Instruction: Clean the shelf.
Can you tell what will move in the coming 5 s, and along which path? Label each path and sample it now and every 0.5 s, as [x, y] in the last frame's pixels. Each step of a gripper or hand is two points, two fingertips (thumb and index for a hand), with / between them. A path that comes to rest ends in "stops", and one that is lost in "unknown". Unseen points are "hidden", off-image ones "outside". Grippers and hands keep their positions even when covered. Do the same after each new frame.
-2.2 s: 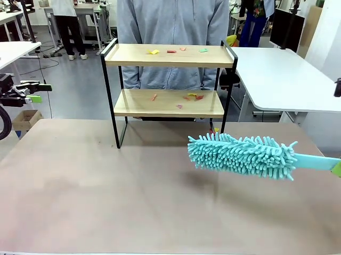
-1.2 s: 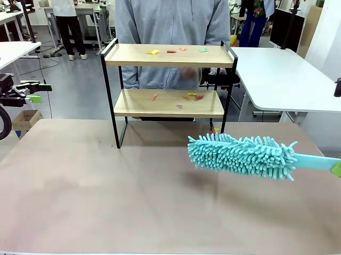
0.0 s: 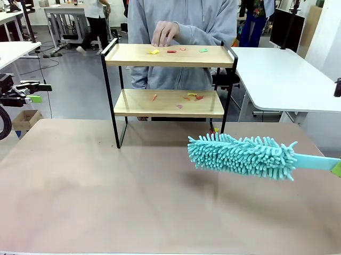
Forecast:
turquoise microfiber duster: [261, 157] [261, 156] [262, 154] [261, 123] [223, 53] [192, 16] [191, 13] [156, 10] [127, 11] [118, 20] [109, 30]
hand on the right: [160, 41]/[153, 46] [160, 41]/[153, 46] [159, 41]/[152, 46] [164, 18]/[166, 24] [195, 72]/[198, 78] outside outside outside outside outside outside
hand on the left: [147, 115]/[146, 120] [146, 114]/[145, 119] [141, 113]/[140, 118] stops
robot's right gripper: [336, 173]/[335, 174] [336, 173]/[335, 174] [336, 172]/[336, 174] outside [293, 70]/[290, 68] [225, 23]/[220, 18] [236, 27]/[231, 23] [170, 18]/[164, 14] [130, 17]/[124, 14] [114, 33]/[108, 30] [103, 39]/[98, 37]

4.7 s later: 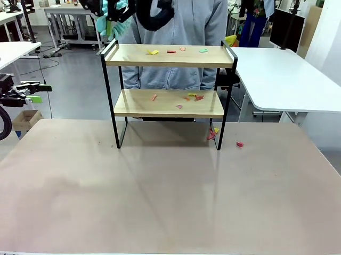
turquoise microfiber duster: [112, 22] [107, 35] [113, 45] [131, 46] [149, 48] [171, 47] [196, 45] [220, 42] [231, 35] [238, 14] [214, 9]
yellow paper scrap: [153, 52] [153, 52] [153, 52] [162, 52] [170, 52] [184, 71] [201, 101] [218, 132] [226, 142] stops
red paper scrap: [172, 52] [172, 52] [172, 52] [173, 52] [175, 52] [181, 62] [190, 79] [198, 97] [202, 104] stops
robot's right gripper: [108, 33]/[103, 31] [104, 45]/[99, 44] [110, 55]/[105, 54] [110, 56]/[105, 55] [135, 60]/[130, 58] [180, 63]/[176, 62] [223, 69]/[218, 68] [238, 58]/[234, 57] [237, 53]/[232, 51] [243, 32]/[238, 29] [242, 28]/[238, 25]

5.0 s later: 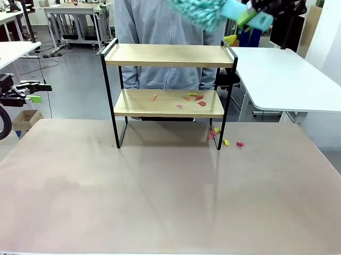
turquoise microfiber duster: [214, 9] [187, 52] [192, 117] [209, 160] [215, 167] [217, 168] [217, 168] [217, 168] [217, 168] [214, 165] [198, 149]
hand on the right: outside outside outside outside outside outside [191, 94]/[193, 100] [171, 86]/[167, 91] [171, 88]/[167, 92] [172, 85]/[168, 90] [173, 74]/[174, 78]
hand on the left: [140, 114]/[139, 118] [139, 114]/[138, 118] outside [140, 114]/[139, 118] [140, 114]/[139, 118] [140, 114]/[139, 118] [140, 114]/[139, 118] [142, 113]/[141, 118] [145, 114]/[144, 119] [147, 115]/[146, 120] outside
robot's right gripper: [242, 28]/[238, 25] [239, 69]/[237, 68] [254, 123]/[253, 125] [274, 170]/[274, 172] [282, 178]/[282, 181] [282, 179]/[281, 181] [282, 179]/[281, 181] [282, 179]/[281, 181] [282, 179]/[281, 181] [282, 179]/[281, 181] [274, 174]/[274, 176]

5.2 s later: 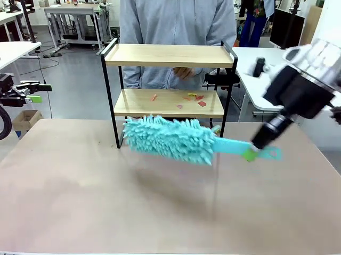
turquoise microfiber duster: [192, 142] [168, 115] [169, 118] [155, 103] [148, 96] [144, 93] [137, 92] [130, 93] [125, 97] [124, 100] [126, 101]
robot's right gripper: [253, 161]/[251, 163] [206, 136]/[202, 136] [209, 139]/[205, 139] [183, 125]/[179, 124] [163, 114]/[158, 113] [162, 113]/[157, 112] [136, 110]/[131, 108] [128, 113]/[124, 112] [112, 118]/[107, 117] [111, 124]/[107, 123] [114, 123]/[110, 122]

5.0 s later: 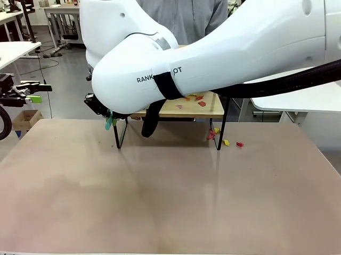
turquoise microfiber duster: [126, 101] [144, 102] [167, 104] [194, 105] [215, 106] [213, 102] [209, 92] [197, 104] [200, 139] [229, 166] [267, 187]
red paper scrap: [202, 104] [202, 104] hidden hidden [229, 147] stops
pink paper scrap: [179, 106] [179, 106] hidden hidden hidden hidden [221, 124] hidden [221, 124] stops
orange paper scrap: [186, 98] hidden hidden hidden hidden hidden [217, 134] stops
yellow paper scrap: [192, 95] hidden hidden hidden [230, 127] stops
robot's right gripper: [114, 123]/[110, 122] [136, 126]/[132, 125] [163, 129]/[159, 128] [197, 135]/[193, 134] [221, 132]/[217, 131] [218, 131]/[213, 130] [215, 114]/[211, 113] [214, 125]/[210, 124] [231, 153]/[228, 154] [289, 181]/[288, 182] outside

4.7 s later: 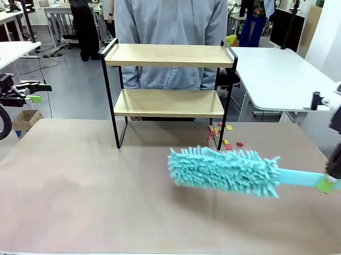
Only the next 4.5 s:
turquoise microfiber duster: [248, 174] [280, 195] [279, 194] [278, 194] [276, 189] [257, 159] [228, 132] [212, 123] stops
robot's left gripper: [42, 100]/[52, 88] [42, 100]/[52, 88] [42, 100]/[52, 88] [42, 100]/[52, 88] [42, 100]/[52, 88] [50, 98]/[60, 86] [59, 114]/[68, 101] [68, 118]/[73, 107] [69, 118]/[74, 107] [97, 130]/[104, 114]
robot's right gripper: [313, 187]/[313, 188] outside outside outside outside [321, 168]/[321, 170] [286, 145]/[286, 147] [270, 133]/[272, 136] stops

